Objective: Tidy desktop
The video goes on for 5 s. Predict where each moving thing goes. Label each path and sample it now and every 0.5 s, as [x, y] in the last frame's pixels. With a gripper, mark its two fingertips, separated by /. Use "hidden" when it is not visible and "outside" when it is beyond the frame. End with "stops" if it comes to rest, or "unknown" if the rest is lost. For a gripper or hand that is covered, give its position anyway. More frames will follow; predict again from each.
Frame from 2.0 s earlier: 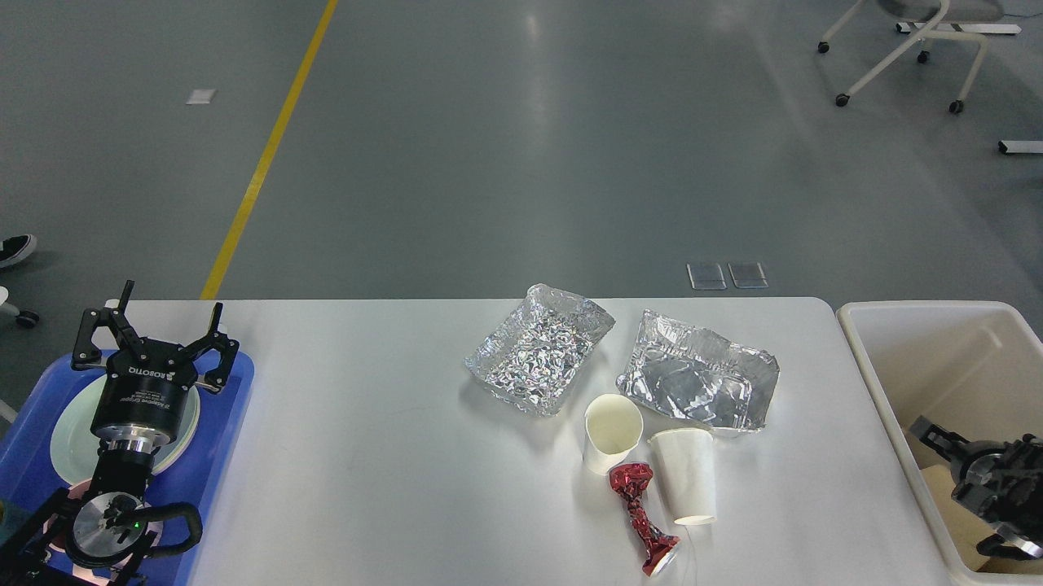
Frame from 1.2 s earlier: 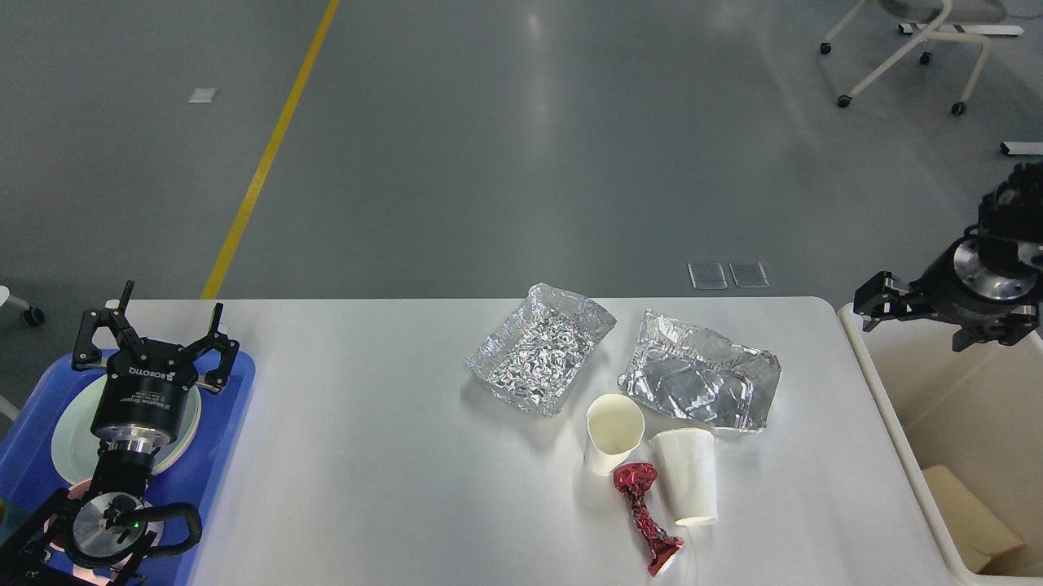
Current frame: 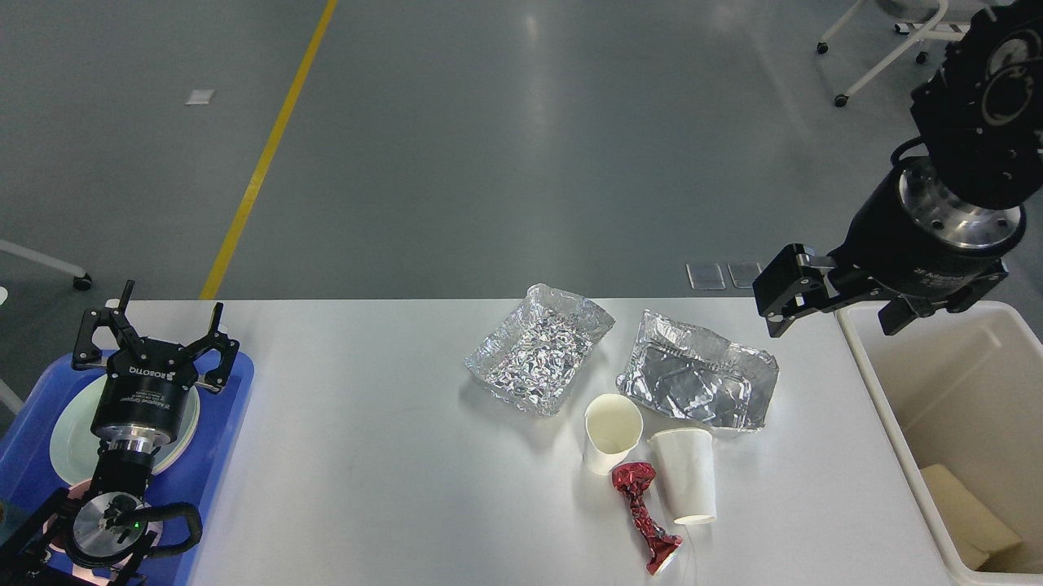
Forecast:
smooth foil tray: [699, 376] [699, 376] [699, 376] [699, 376] [699, 376] [698, 375] [695, 368] [704, 343] [738, 341] [769, 401] [842, 389]
robot's right gripper: [774, 322]/[877, 320] [753, 324]/[836, 338] [717, 369]/[762, 425] [723, 391]/[749, 451] [718, 396]/[737, 453] [727, 430]/[727, 430] [737, 423]/[737, 423] [757, 382]/[757, 382] [829, 354]/[829, 354] [837, 402]/[837, 402] [930, 370]/[930, 370]

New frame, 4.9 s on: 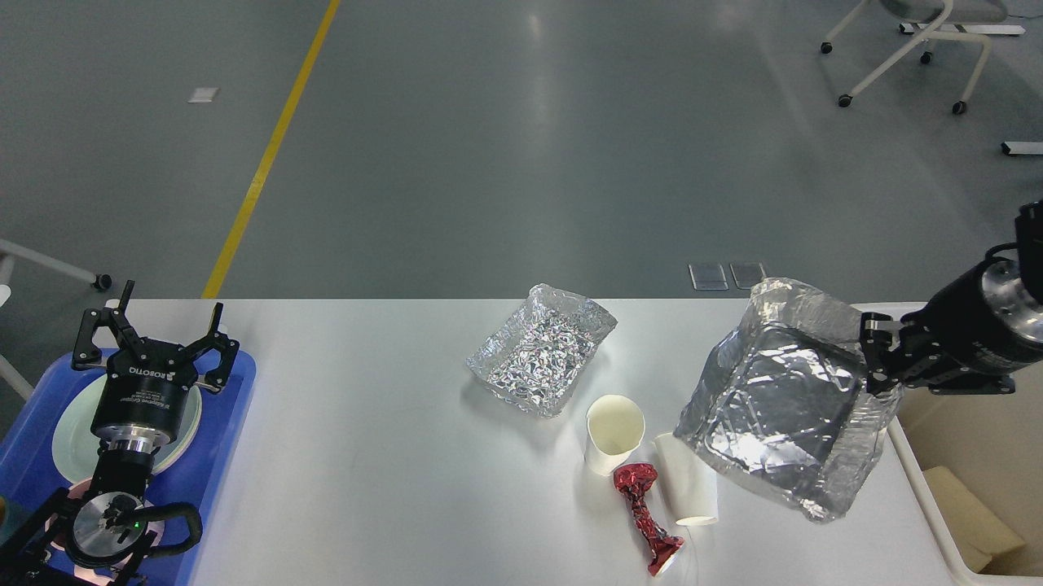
smooth foil tray: [792, 399] [969, 363] [988, 396] [981, 427] [961, 451] [934, 448] [928, 444] stops
robot's right gripper: [882, 378]/[882, 378] outside outside outside [996, 458]/outside [984, 434]/outside [927, 350]/[1004, 371] [803, 288]/[887, 292] [726, 356]/[821, 354] [702, 350]/[797, 355] [644, 280]/[722, 307]

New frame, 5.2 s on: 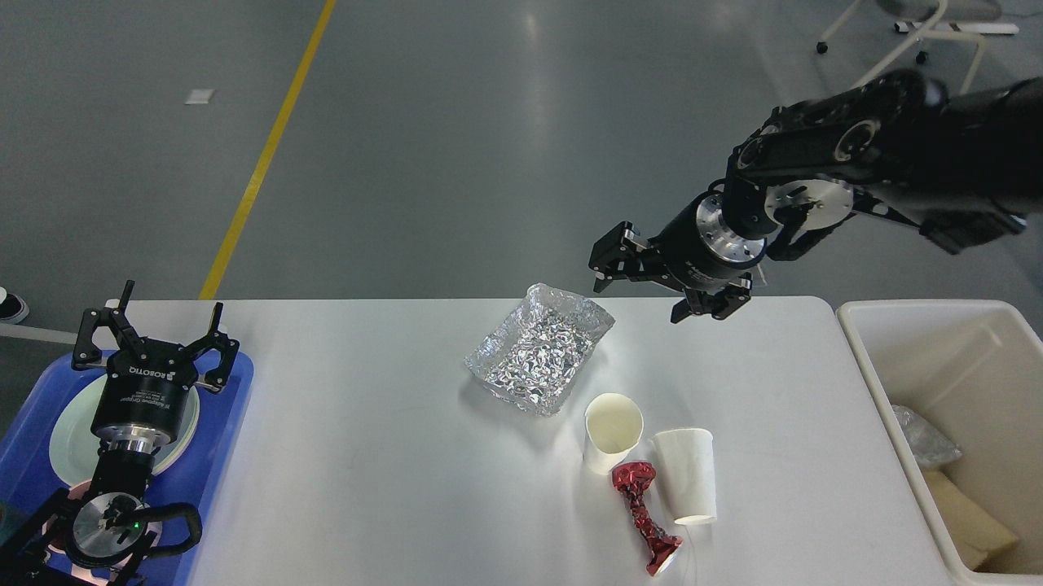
crinkled foil tray: [541, 348] [541, 348] [541, 348] [541, 348] [541, 348] [541, 348] [541, 348] [541, 348] [529, 321] [528, 289] [585, 267]
robot's right gripper: [599, 282]/[668, 310] [526, 299]/[583, 325] [553, 321]/[602, 346] [573, 330]/[618, 360] [566, 345]/[609, 377] [563, 363]/[605, 395] [571, 369]/[606, 398] [578, 389]/[579, 391] [567, 379]/[567, 379] [560, 323]/[560, 323] [644, 279]/[644, 279]

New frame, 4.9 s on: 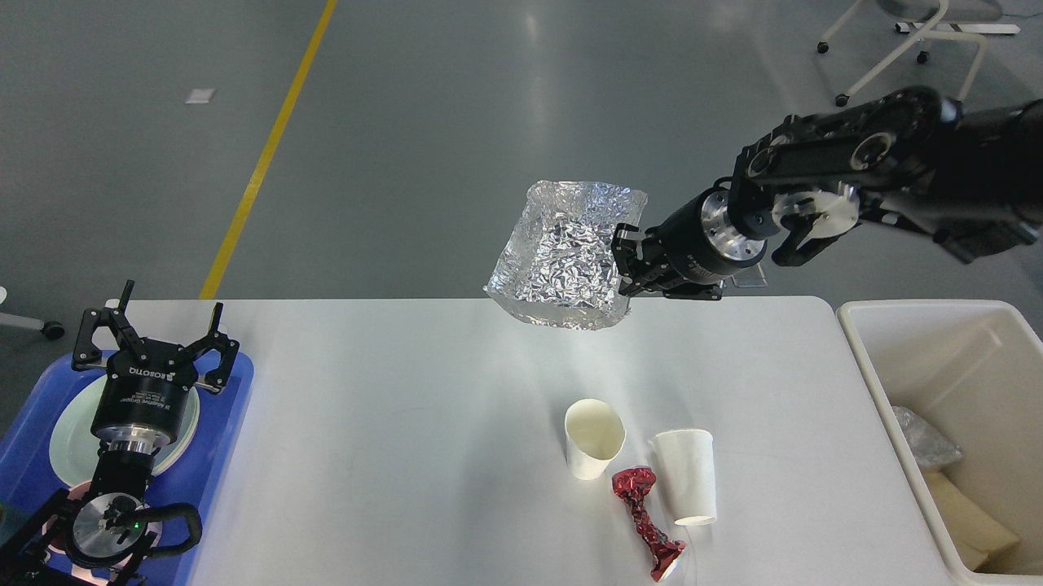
crinkled foil tray: [566, 256] [664, 312] [746, 295] [944, 323] [1018, 404] [987, 433] [969, 448] [945, 474] stops
robot's right gripper: [624, 285]/[624, 285] [738, 322]/[738, 322] [810, 317]/[810, 317] outside outside [1026, 483]/[1026, 483] [988, 457]/outside [992, 448]/outside [1001, 375]/outside [937, 308]/[1029, 321] [848, 282]/[952, 281]

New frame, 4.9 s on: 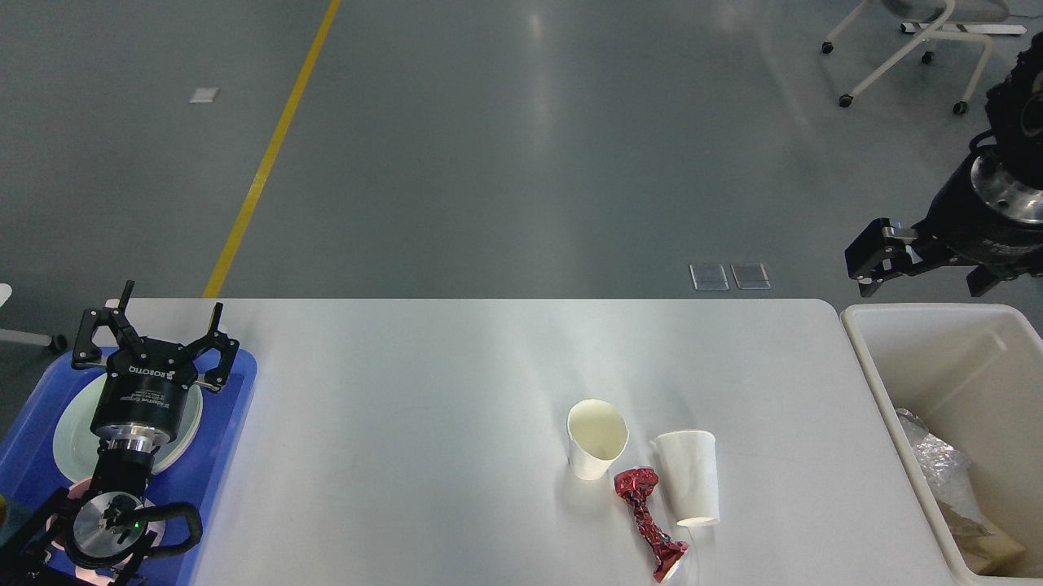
white paper cup: [686, 475] [686, 475] [686, 475] [686, 475] [688, 474] [692, 468] [700, 465] [717, 459] [767, 409] [824, 379] [914, 357]
robot's right gripper: [865, 282]/[966, 281] [770, 333]/[876, 328] [752, 353]/[845, 354] [691, 442]/[763, 439] [670, 453]/[734, 453] [666, 452]/[716, 453] [692, 452]/[693, 452] [706, 443]/[706, 443] [755, 389]/[755, 389] [808, 348]/[808, 348] [889, 320]/[889, 320]

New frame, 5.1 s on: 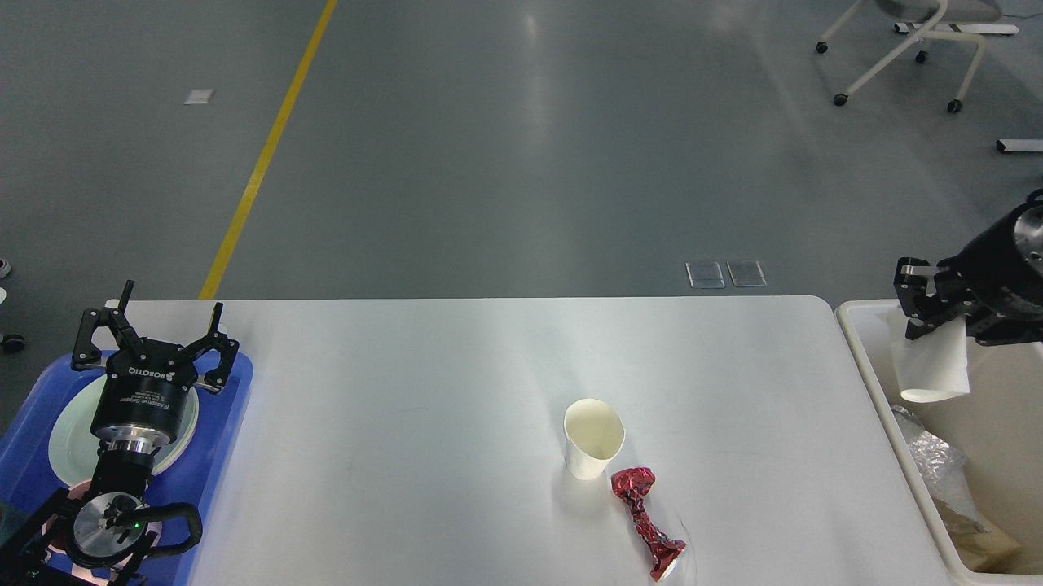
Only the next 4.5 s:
white paper cup: [929, 353] [1037, 402] [1003, 460] [988, 477] [979, 506] hidden hidden hidden hidden hidden
robot's right gripper: [914, 325]/[914, 325] outside [1016, 434]/[1016, 434] [979, 462]/[993, 472] [958, 439]/[1022, 487] [967, 412]/[1031, 458] [904, 328]/[983, 346] [780, 300]/[870, 300] [723, 326]/[819, 318] [697, 318]/[786, 328]

